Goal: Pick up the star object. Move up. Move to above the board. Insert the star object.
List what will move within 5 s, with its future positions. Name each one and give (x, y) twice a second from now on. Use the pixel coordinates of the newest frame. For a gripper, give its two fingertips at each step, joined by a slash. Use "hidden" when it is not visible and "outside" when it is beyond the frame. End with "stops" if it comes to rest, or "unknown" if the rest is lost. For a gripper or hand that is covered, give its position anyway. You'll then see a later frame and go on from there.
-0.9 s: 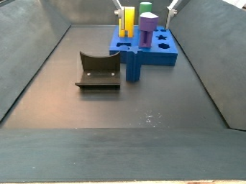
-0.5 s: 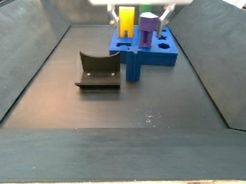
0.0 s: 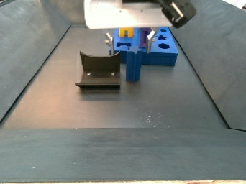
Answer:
blue star peg: (133, 64) (133, 64) (133, 64) (132, 64) (133, 63) (134, 61) (135, 47) (138, 24) hidden hidden hidden
gripper: (115, 54)/(144, 53) (116, 61)/(144, 58) (118, 63)/(145, 60) (125, 62)/(138, 61) (126, 61)/(139, 59) (128, 59)/(141, 58) (128, 43)/(141, 42) (130, 19)/(144, 18) outside outside outside

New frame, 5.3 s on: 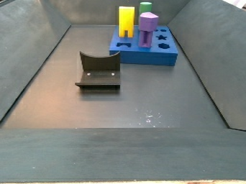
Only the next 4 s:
blue star peg: hidden hidden (154, 0) (158, 8) (162, 16) (165, 23) (165, 24) (164, 26) (161, 29)
gripper: outside outside outside (159, 6)/(170, 7) (158, 14)/(168, 16) (161, 19)/(171, 21) (161, 19)/(170, 21) (160, 19)/(170, 22) (157, 25)/(165, 27)

